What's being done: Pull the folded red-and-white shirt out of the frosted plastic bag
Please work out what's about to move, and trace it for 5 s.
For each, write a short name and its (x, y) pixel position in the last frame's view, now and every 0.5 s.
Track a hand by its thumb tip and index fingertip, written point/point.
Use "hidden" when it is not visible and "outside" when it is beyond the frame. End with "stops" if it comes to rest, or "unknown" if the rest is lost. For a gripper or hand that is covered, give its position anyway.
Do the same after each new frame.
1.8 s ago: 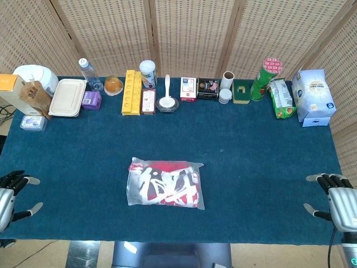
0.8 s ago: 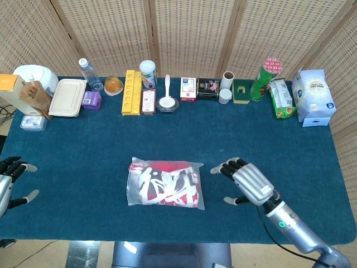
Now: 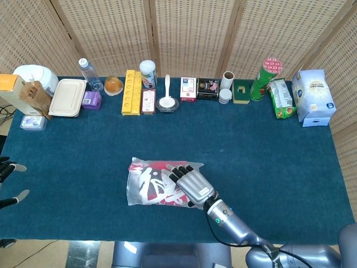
frosted plastic bag: (166, 183) (167, 182) (168, 180) (168, 180) (168, 180) (168, 181) (173, 184) (173, 189) (171, 193) (168, 196) (166, 197)
folded red-and-white shirt: (167, 183) (168, 181) (169, 179) (169, 179) (169, 179) (169, 181) (174, 184) (174, 189) (172, 193) (169, 196) (167, 197)
left robot hand: (28, 191)/(26, 169) (24, 194)/(21, 172) (25, 194)/(21, 173) (20, 196)/(16, 175) (16, 197)/(12, 176) (22, 198)/(18, 176) (48, 189)/(52, 169) (83, 184)/(90, 164) (110, 186)/(115, 165) (127, 189)/(132, 168) (134, 188)/(143, 170)
right robot hand: (180, 198)/(162, 171) (184, 189)/(167, 161) (185, 183)/(167, 155) (173, 185)/(154, 160) (170, 185)/(157, 166) (171, 185)/(158, 172) (181, 188)/(167, 171) (186, 193)/(170, 175) (184, 197)/(168, 179) (183, 200)/(166, 181) (181, 200)/(164, 182)

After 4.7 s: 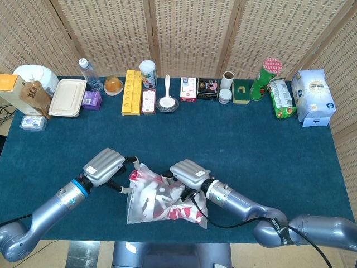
frosted plastic bag: (167, 197) (165, 197) (170, 191) (173, 187) (173, 187) (179, 180) stops
folded red-and-white shirt: (168, 197) (167, 197) (171, 191) (174, 187) (175, 187) (180, 181) stops
left robot hand: (132, 190)/(138, 169) (136, 187)/(146, 171) (137, 185)/(145, 172) (138, 184)/(143, 172) (140, 181)/(139, 170) (144, 175)/(142, 165) (145, 170)/(148, 160) (146, 171)/(149, 161) (145, 171)/(148, 162) (147, 172)/(149, 163) (148, 174)/(150, 165)
right robot hand: (182, 200)/(165, 182) (181, 200)/(164, 182) (186, 192)/(171, 174) (189, 188)/(177, 171) (190, 189)/(178, 173) (197, 181)/(181, 155) (208, 177)/(191, 143) (224, 184)/(210, 165) (226, 195)/(213, 187) (212, 200)/(204, 205) (210, 199)/(201, 205)

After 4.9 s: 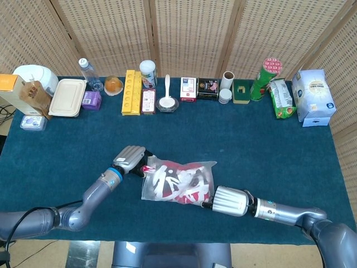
frosted plastic bag: (178, 181) (179, 182) (178, 183) (178, 183) (181, 183) (190, 179) (206, 171) (222, 163) (223, 160) (220, 158) (220, 158)
folded red-and-white shirt: (179, 182) (180, 183) (178, 183) (176, 184) (173, 183) (166, 178) (150, 171) (142, 163) (140, 159) stops
left robot hand: (148, 174)/(150, 165) (148, 176)/(150, 166) (148, 176)/(150, 167) (146, 175)/(148, 166) (140, 171)/(142, 162) (130, 167)/(132, 158) (114, 158)/(116, 149) (105, 152)/(107, 142) (92, 156)/(93, 132) (71, 166)/(70, 127) (38, 182)/(28, 142)
right robot hand: (211, 199)/(202, 205) (204, 200)/(196, 205) (201, 200)/(193, 206) (201, 201)/(193, 207) (206, 199)/(199, 205) (216, 195)/(209, 200) (232, 187)/(226, 192) (247, 177)/(240, 182) (256, 174)/(244, 160) (269, 173)/(255, 140) (293, 177)/(292, 140)

